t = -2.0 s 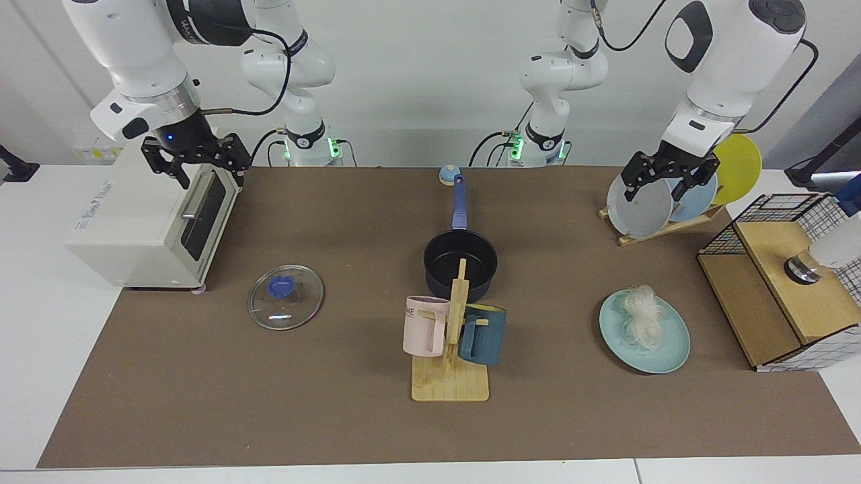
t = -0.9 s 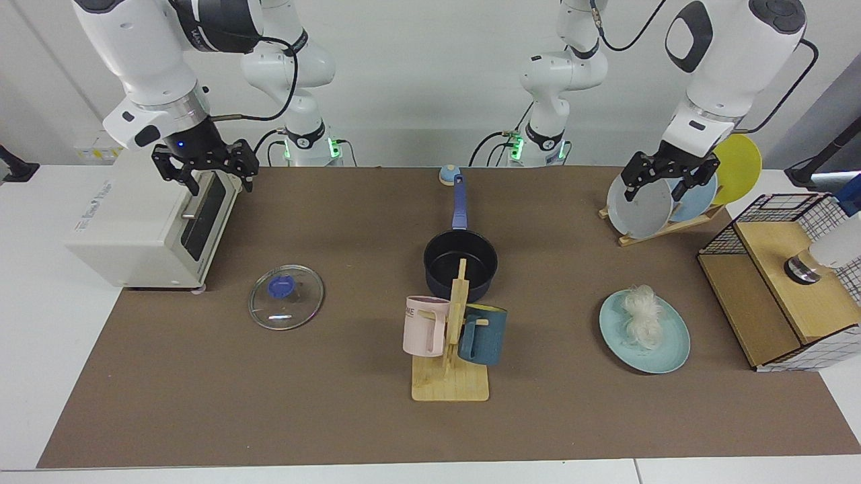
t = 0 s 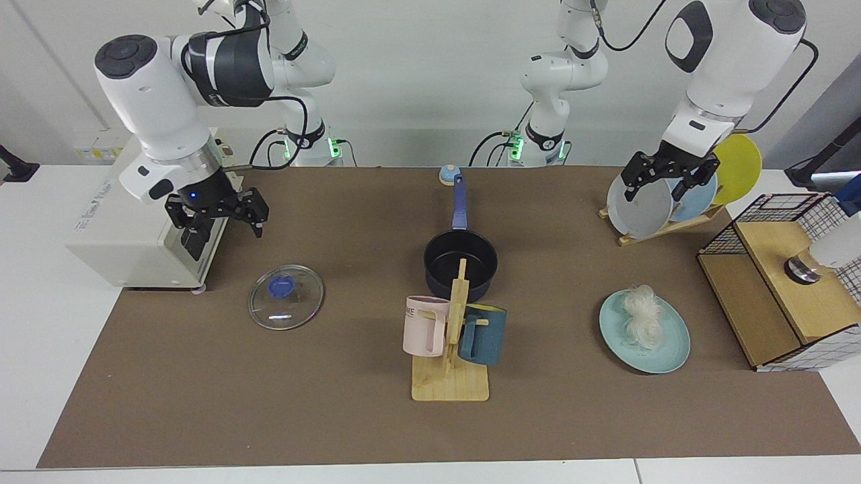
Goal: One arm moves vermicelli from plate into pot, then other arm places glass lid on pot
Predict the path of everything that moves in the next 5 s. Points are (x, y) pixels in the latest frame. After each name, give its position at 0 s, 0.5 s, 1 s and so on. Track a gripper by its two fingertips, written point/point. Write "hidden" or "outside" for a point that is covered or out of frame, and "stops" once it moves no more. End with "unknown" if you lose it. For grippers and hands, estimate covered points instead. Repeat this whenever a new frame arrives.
glass lid with blue knob: (285, 296) (285, 296) (285, 296) (285, 296) (285, 296) (285, 296) (285, 292) (288, 293) (280, 281) (280, 256) (268, 225)
white vermicelli bundle: (643, 316) (643, 316) (643, 316) (643, 316) (643, 316) (643, 318) (644, 322) (640, 320) (613, 307) (591, 268) (500, 246)
light teal plate: (644, 331) (644, 331) (644, 331) (644, 331) (644, 331) (644, 331) (644, 331) (641, 331) (622, 328) stops
robot's left gripper: (630, 198)/(673, 198) (630, 198)/(673, 198) (630, 198)/(673, 198) (630, 198)/(672, 198) (634, 245)/(676, 245) (648, 314)/(687, 314) (627, 318)/(664, 321) (628, 320)/(648, 321) (606, 310)/(626, 311) (581, 269)/(602, 268) (485, 239)/(505, 237)
robot's right gripper: (212, 241)/(260, 237) (236, 272)/(280, 269) (251, 291)/(291, 288) (258, 296)/(297, 293) (263, 295)/(301, 294) (268, 295)/(298, 293) (275, 293)/(294, 292) (280, 293)/(298, 292) (270, 283)/(290, 282) (270, 255)/(290, 254) (258, 223)/(279, 222)

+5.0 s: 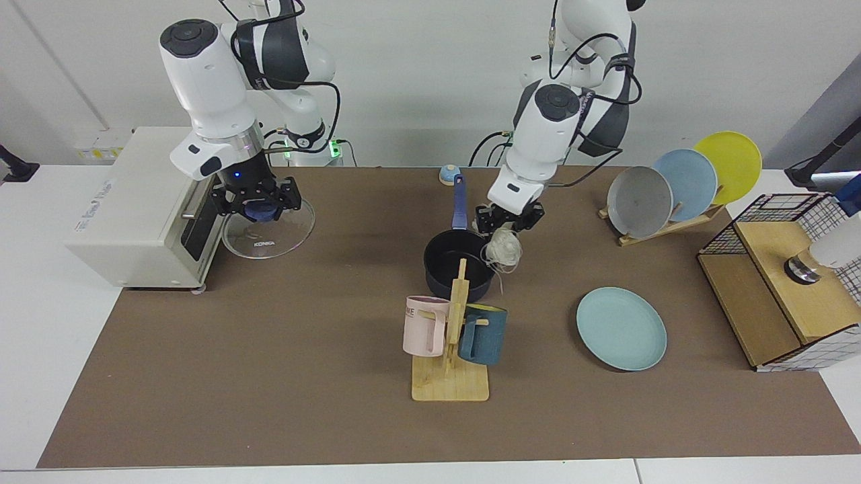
glass lid with blue knob: (268, 226) (269, 221) (270, 221) (271, 221) (288, 220) (340, 217) (398, 215) (445, 215) (443, 228) (448, 241) (452, 247)
white vermicelli bundle: (502, 246) (476, 241) (464, 250) (454, 256) stops
robot's left gripper: (490, 241)/(511, 239) (462, 237)/(481, 236) (446, 248)/(464, 247) (447, 253)/(472, 252) (483, 244)/(521, 241) (582, 218)/(624, 216) (654, 191)/(697, 193) (657, 187)/(702, 193) (621, 192)/(668, 202) (628, 195)/(675, 202) (628, 196)/(675, 203)
robot's right gripper: (258, 225)/(279, 224) (259, 220)/(280, 218) (260, 220)/(281, 218) (261, 220)/(282, 218) (265, 220)/(286, 218) (329, 216)/(349, 215) (388, 213)/(408, 214) (434, 213)/(453, 215) (433, 224)/(451, 227) (438, 237)/(455, 239) (442, 245)/(459, 247)

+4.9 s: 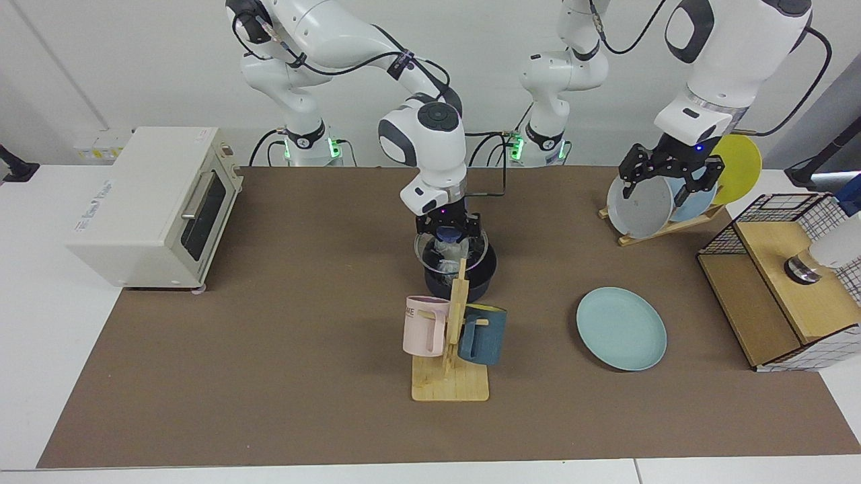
robot's left gripper: (628, 196)/(675, 203) (623, 196)/(670, 203) (619, 195)/(666, 203) (619, 195)/(666, 203) (618, 195)/(665, 203) (618, 195)/(664, 203) (617, 195)/(664, 203) (617, 195)/(664, 204) (617, 195)/(664, 204) (622, 196)/(669, 203) (612, 201)/(657, 208)
robot's right gripper: (442, 244)/(459, 245) (444, 248)/(461, 250) (441, 249)/(459, 252) (449, 251)/(466, 253) (457, 254)/(474, 256) (450, 257)/(467, 260) (448, 254)/(476, 258) (447, 228)/(487, 231) (410, 220)/(454, 220) (304, 226)/(354, 225) (209, 213)/(261, 212)

